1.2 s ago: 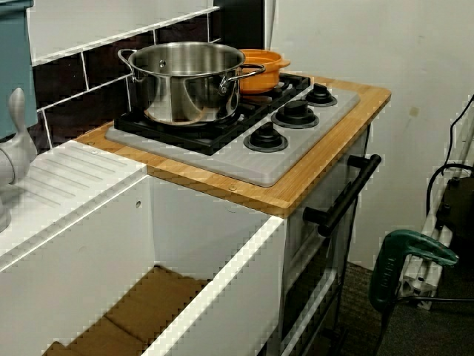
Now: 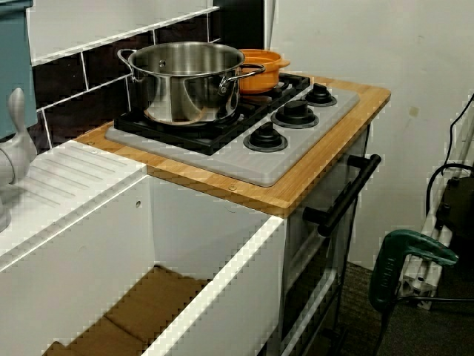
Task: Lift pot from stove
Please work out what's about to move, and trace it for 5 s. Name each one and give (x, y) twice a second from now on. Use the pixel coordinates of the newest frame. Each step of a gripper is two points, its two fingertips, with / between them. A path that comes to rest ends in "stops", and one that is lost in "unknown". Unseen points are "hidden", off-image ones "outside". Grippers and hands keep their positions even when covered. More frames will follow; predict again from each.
small orange pot: (250, 71) (250, 71) (250, 71) (250, 71) (250, 71) (250, 71) (249, 69) (248, 67) (247, 67) (245, 71) (256, 37)
large stainless steel pot: (187, 83) (187, 83) (187, 83) (187, 83) (187, 83) (187, 83) (186, 84) (184, 84) (181, 86) (174, 89) (173, 90)
black robot gripper: outside outside outside (273, 7)/(313, 8) (259, 37)/(299, 39) (252, 52)/(291, 53) (251, 65)/(290, 69) (251, 80)/(289, 88) (255, 85)/(286, 92) (267, 72)/(282, 76) (285, 35)/(297, 38)

